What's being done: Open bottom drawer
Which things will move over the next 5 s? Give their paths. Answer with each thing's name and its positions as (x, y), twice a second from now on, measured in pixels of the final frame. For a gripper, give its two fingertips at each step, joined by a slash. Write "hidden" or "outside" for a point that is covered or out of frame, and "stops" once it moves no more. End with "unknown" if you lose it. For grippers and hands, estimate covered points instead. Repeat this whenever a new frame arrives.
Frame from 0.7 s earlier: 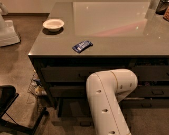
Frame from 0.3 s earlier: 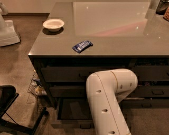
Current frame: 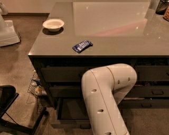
dark gray drawer: (86, 113) (86, 113) (86, 113) (86, 113) (86, 113) (86, 113) (86, 113) (86, 116) (86, 117) (86, 119) (86, 121)
robot gripper: (101, 117)/(105, 117) (105, 116)/(110, 116) (109, 118)/(115, 118) (109, 120)/(115, 120) (103, 119)/(109, 119) (100, 118)/(105, 119) (98, 119)/(104, 120) (99, 123)/(105, 124) (99, 126)/(105, 127) (99, 128)/(105, 129) (99, 131)/(105, 132)

